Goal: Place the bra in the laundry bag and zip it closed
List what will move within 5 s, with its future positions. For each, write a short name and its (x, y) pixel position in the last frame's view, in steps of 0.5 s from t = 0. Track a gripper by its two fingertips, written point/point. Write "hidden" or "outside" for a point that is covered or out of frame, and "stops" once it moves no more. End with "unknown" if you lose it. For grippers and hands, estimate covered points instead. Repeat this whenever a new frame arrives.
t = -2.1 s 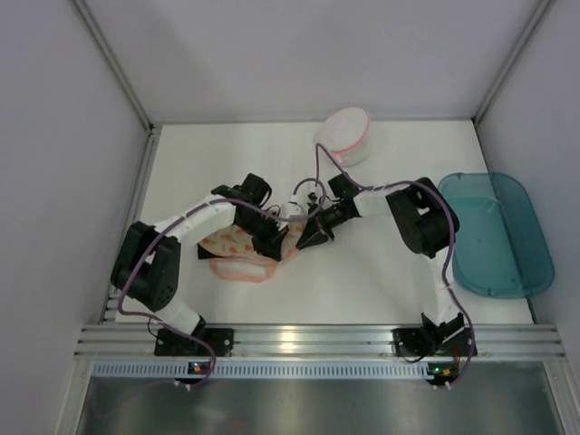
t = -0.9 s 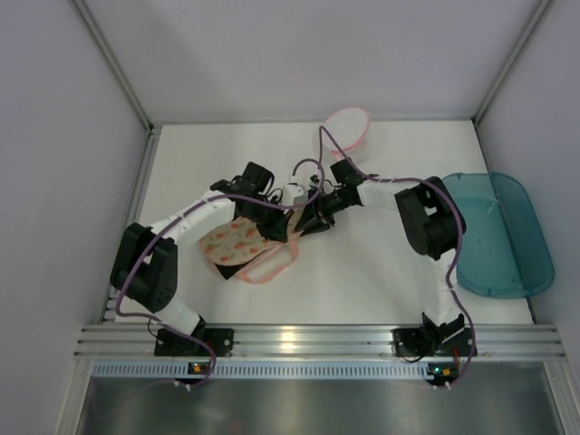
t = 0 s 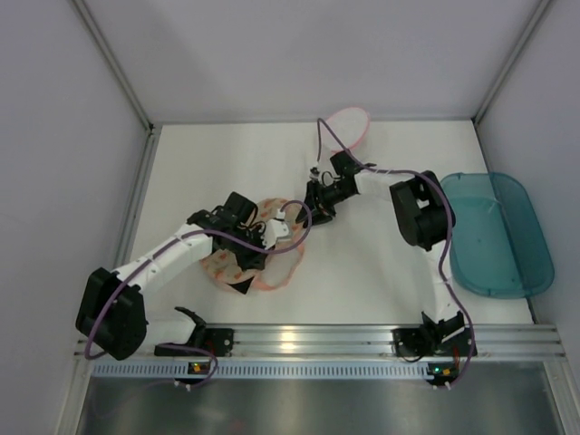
peach patterned laundry bag: (255, 246) (263, 234) (265, 233) (265, 235) (265, 234) (265, 233) (265, 231) (265, 232) (264, 231) (265, 228) (265, 226)
black bra: (250, 255) (259, 243) (261, 241) (262, 243) (262, 242) (261, 241) (262, 238) (262, 239) (261, 238) (262, 235) (261, 233)
robot's left gripper: (264, 268)/(264, 268) (281, 242)/(281, 242) (285, 239)/(285, 239) (283, 244)/(283, 244) (282, 246)/(282, 246) (285, 242)/(285, 242) (286, 240)/(286, 240) (285, 243)/(285, 243) (284, 239)/(284, 242) (251, 225)/(266, 253) (253, 230)/(269, 256)
robot's right gripper: (297, 222)/(303, 226) (302, 223)/(311, 229) (283, 231)/(290, 237) (283, 237)/(283, 237) (282, 229)/(287, 234) (288, 236)/(296, 245) (283, 237)/(288, 243) (282, 234)/(290, 244) (279, 239)/(279, 240) (277, 234)/(277, 234) (277, 232)/(277, 232)

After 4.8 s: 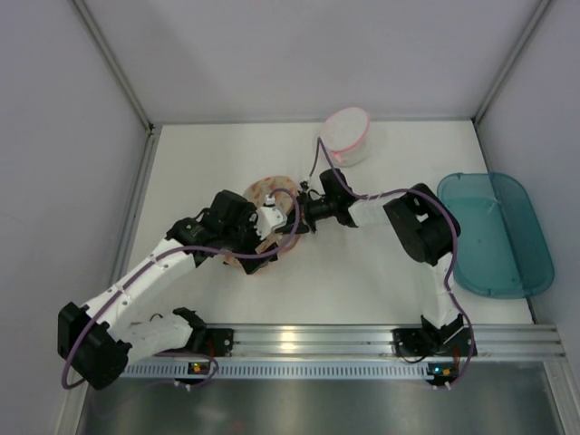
robot's left gripper: (252, 236)/(267, 263) (255, 229)/(271, 255) (249, 222)/(267, 246) (258, 217)/(273, 243) (257, 213)/(270, 240) (262, 218)/(274, 246) (260, 239)/(269, 265) (284, 247)/(284, 251) (287, 247)/(288, 254) (284, 248)/(285, 253) (282, 250)/(283, 253)
robot's right gripper: (277, 232)/(277, 232) (277, 232)/(277, 232) (277, 232)/(277, 232) (276, 231)/(276, 231) (276, 237)/(276, 237) (278, 241)/(278, 241) stops

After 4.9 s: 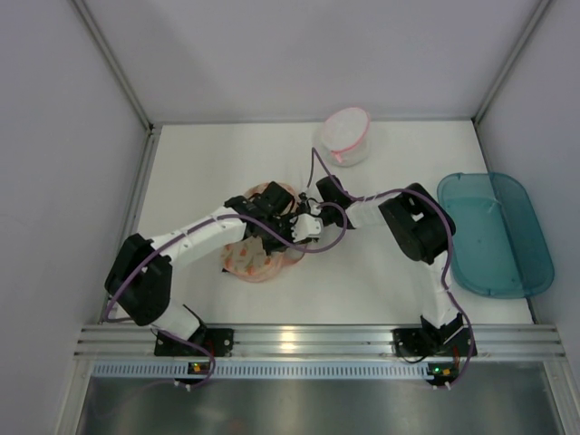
peach patterned laundry bag: (263, 233) (263, 233) (264, 230) (264, 229) (264, 229) (264, 229) (264, 229) (264, 229) (265, 224) (261, 227) (260, 219)
black bra: (258, 239) (258, 239) (259, 235) (259, 235) (259, 235) (259, 235) (259, 235) (259, 235) hidden (260, 236) (261, 228)
robot's left gripper: (284, 250)/(284, 250) (281, 250)/(282, 258) (278, 245)/(280, 253) (278, 246)/(280, 255) (288, 240)/(286, 251) (293, 243)/(289, 253) (288, 245)/(284, 254) (286, 249)/(286, 249) (280, 263)/(280, 263) (285, 272)/(285, 272) (293, 252)/(293, 252)
robot's right gripper: (279, 245)/(279, 245) (280, 243)/(280, 243) (279, 241)/(279, 241) (279, 240)/(279, 240) (279, 241)/(279, 241) (279, 241)/(279, 241) (280, 241)/(280, 241) (280, 241)/(280, 241) (282, 233)/(282, 233) (280, 222)/(288, 233) (290, 220)/(302, 232)

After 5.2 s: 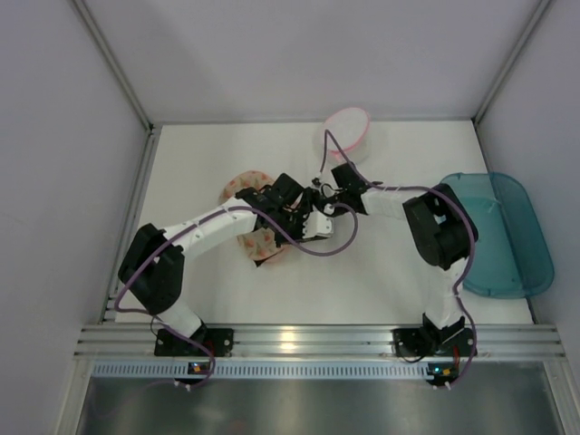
robot's left gripper: (298, 244)/(298, 244) (291, 251)/(291, 251) (285, 259)/(285, 259) (285, 263)/(285, 263) (293, 246)/(293, 246) (290, 252)/(290, 252) (266, 230)/(273, 258) (253, 230)/(263, 256) (255, 221)/(266, 246) stops
robot's right gripper: (289, 230)/(300, 241) (286, 237)/(286, 237) (285, 236)/(285, 236) (287, 224)/(298, 236) (287, 233)/(298, 245) (286, 240)/(286, 240) (284, 239)/(285, 239) (283, 238)/(283, 238) stops

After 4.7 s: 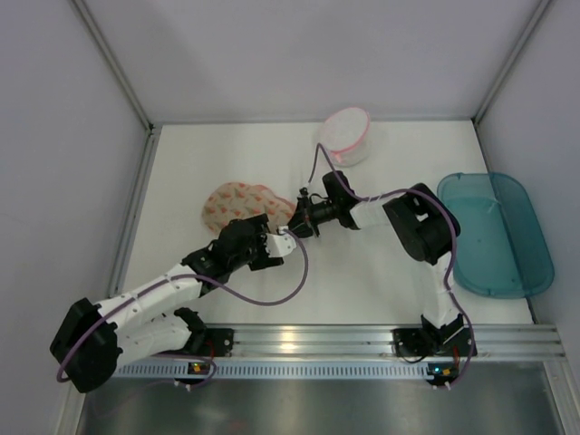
peach patterned laundry bag: (249, 214) (249, 213) (247, 216) (246, 218) (246, 218) (242, 224) stops
robot's left gripper: (259, 223)/(269, 249) (254, 220)/(264, 246) (259, 216)/(267, 243) (263, 222)/(269, 249) (261, 215)/(269, 241) (262, 228)/(268, 257) (261, 250)/(263, 279) (257, 246)/(260, 272) (257, 241)/(261, 266) (257, 239)/(262, 264) (260, 238)/(264, 266)
robot's right gripper: (279, 238)/(279, 238) (280, 240)/(280, 241) (281, 244)/(281, 245) (280, 245)/(280, 245) (279, 244)/(279, 244) (278, 249)/(278, 249) stops

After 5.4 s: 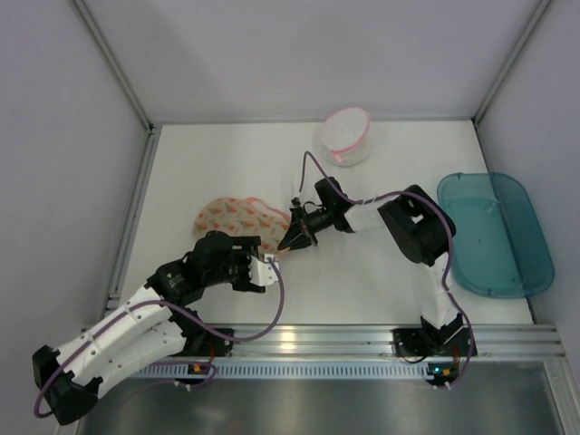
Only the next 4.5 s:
robot's left gripper: (257, 244)/(260, 273) (256, 237)/(260, 264) (258, 233)/(263, 260) (257, 225)/(264, 251) (265, 226)/(270, 251) (265, 232)/(270, 260) (266, 258)/(266, 285) (275, 271)/(267, 285) (285, 263)/(274, 274) (281, 261)/(276, 266)

